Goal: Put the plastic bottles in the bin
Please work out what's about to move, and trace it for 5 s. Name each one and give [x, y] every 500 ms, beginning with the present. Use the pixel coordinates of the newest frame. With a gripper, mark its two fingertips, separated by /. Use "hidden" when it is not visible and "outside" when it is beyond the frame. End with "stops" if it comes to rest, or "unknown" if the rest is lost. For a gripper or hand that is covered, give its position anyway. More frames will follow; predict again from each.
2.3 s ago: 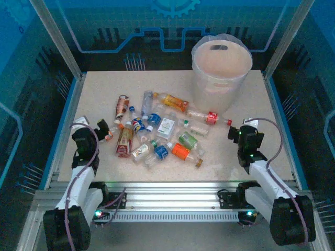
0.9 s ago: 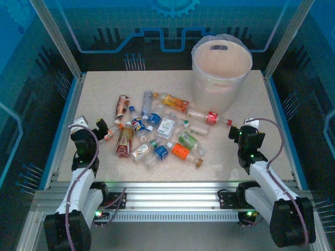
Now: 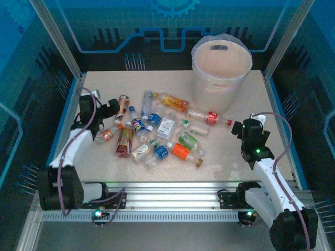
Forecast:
brown coffee bottle: [121, 109] [121, 109] [121, 110] [119, 107] [127, 98] [149, 93] [171, 88] [174, 90] [177, 92] [195, 65] [211, 48]
robot's left gripper: [98, 109]/[114, 103] [106, 109]/[122, 105] [113, 108]/[125, 106] [115, 106]/[122, 105] [113, 87]/[120, 85] [134, 66]/[142, 67] [170, 82]/[176, 88] [178, 86]/[183, 94] [178, 87]/[183, 95] [159, 86]/[173, 105] [133, 90]/[154, 101]
robot's right gripper: [241, 124]/[261, 130] [241, 123]/[261, 131] [240, 122]/[260, 130] [239, 121]/[259, 128] [237, 117]/[257, 123] [223, 102]/[243, 103] [193, 95]/[209, 88] [176, 89]/[191, 81] [172, 89]/[182, 85] [182, 71]/[191, 68] [205, 34]/[216, 32]

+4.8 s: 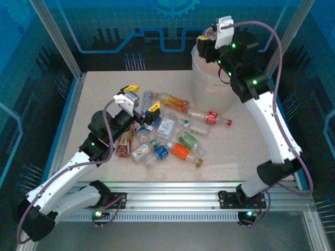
brown coffee bottle: [209, 44] [214, 54] [215, 70] [215, 74] hidden [218, 79] stops
robot's left gripper: [140, 87]/[159, 101] [124, 96]/[145, 102] [119, 104]/[140, 106] [113, 110]/[134, 111] [106, 112]/[127, 111] [104, 112]/[124, 110] [103, 112]/[124, 112] [98, 116]/[119, 119] [96, 125]/[114, 128] [96, 134]/[113, 136] [97, 134]/[109, 135]
robot's right gripper: [201, 39]/[211, 36] [206, 48]/[215, 46] [207, 67]/[215, 65] [206, 73]/[217, 71] [204, 78]/[219, 75] [208, 67]/[227, 64] [212, 65]/[232, 63] [218, 73]/[239, 72] [215, 77]/[238, 76] stops

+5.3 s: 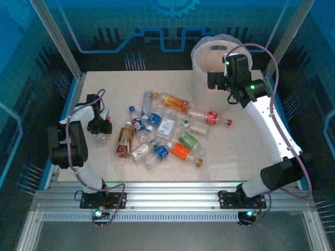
small clear bottle with orange cap: [104, 130] [114, 108] [146, 95] [165, 98] [167, 97] [181, 75] [202, 54] [214, 60] [215, 65] [216, 71] hidden
robot's left gripper: [100, 133]/[108, 133] [111, 109]/[118, 110] [145, 98]/[151, 100] [165, 101]/[169, 105] [167, 100]/[171, 104] [157, 93]/[169, 104] [144, 99]/[159, 107] [137, 101]/[154, 106] [134, 102]/[151, 106] [130, 106]/[148, 108] [129, 107]/[148, 109]
robot's right gripper: [213, 78]/[235, 77] [204, 79]/[224, 77] [182, 83]/[195, 79] [163, 85]/[172, 81] [163, 85]/[167, 84] [171, 61]/[174, 60] [204, 33]/[209, 32] [213, 50]/[217, 49] [209, 65]/[213, 65] [205, 67]/[216, 66] [203, 68]/[220, 66]

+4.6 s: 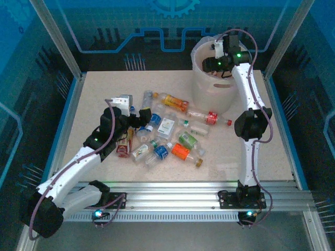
red and gold tea bottle: [125, 140] [125, 140] [125, 140] [125, 140] [125, 140] [126, 140] [124, 140] [121, 136] [136, 126] [151, 116] [163, 107]
robot's left gripper: [130, 106]/[148, 108] [129, 108]/[147, 109] [120, 115]/[139, 115] [115, 131]/[134, 129] [112, 140]/[131, 136] [113, 145]/[131, 140] [115, 148]/[129, 142] [114, 144]/[124, 139] [119, 127]/[128, 124] [149, 113]/[157, 115] [157, 111]/[164, 114]
robot's right gripper: [204, 67]/[216, 66] [203, 68]/[220, 65] [204, 71]/[224, 67] [214, 74]/[238, 72] [226, 106]/[250, 108] [223, 114]/[247, 116] [218, 116]/[241, 117] [206, 116]/[227, 116] [182, 109]/[201, 106] [159, 98]/[175, 95] [155, 90]/[165, 88]

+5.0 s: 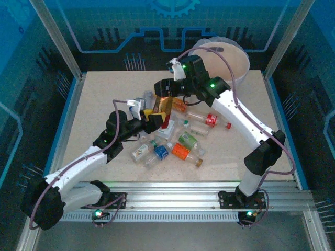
red and gold tea bottle: [163, 107] [164, 100] [185, 62] [204, 57] [210, 59] [207, 67] [207, 72] [210, 75] [212, 78] [214, 80] [216, 82]
robot's left gripper: [157, 111]/[164, 114] [154, 108]/[167, 114] [146, 107]/[160, 112] [144, 110]/[159, 114] [140, 112]/[155, 115] [138, 114]/[154, 116] [138, 114]/[154, 116] [136, 120]/[152, 122] [132, 127]/[150, 129] [128, 127]/[146, 128] [124, 128]/[141, 125]
robot's right gripper: [155, 90]/[164, 88] [158, 82]/[163, 82] [180, 42]/[188, 41] [212, 32]/[219, 32] [204, 46]/[210, 44] [202, 60]/[208, 57] [203, 68]/[211, 65] [201, 67]/[219, 60] [207, 59]/[229, 53] [202, 108]/[225, 100] [191, 149]/[207, 141]

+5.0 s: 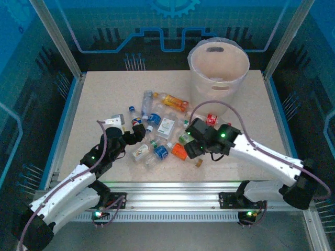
orange label bottle with white cap: [185, 154] [185, 154] [185, 154] [185, 155] [185, 157] [184, 158] [190, 121] [197, 75] [207, 52] [214, 61] [214, 69]
robot's right gripper: [191, 149]/[207, 141] [179, 162]/[190, 153] [178, 160]/[189, 149] [179, 160]/[190, 150] [180, 164]/[191, 153] [182, 163]/[188, 157] [179, 136]/[187, 130] [189, 69]/[200, 65] [198, 54]/[208, 51] [210, 65]/[219, 63] [209, 77]/[218, 74]

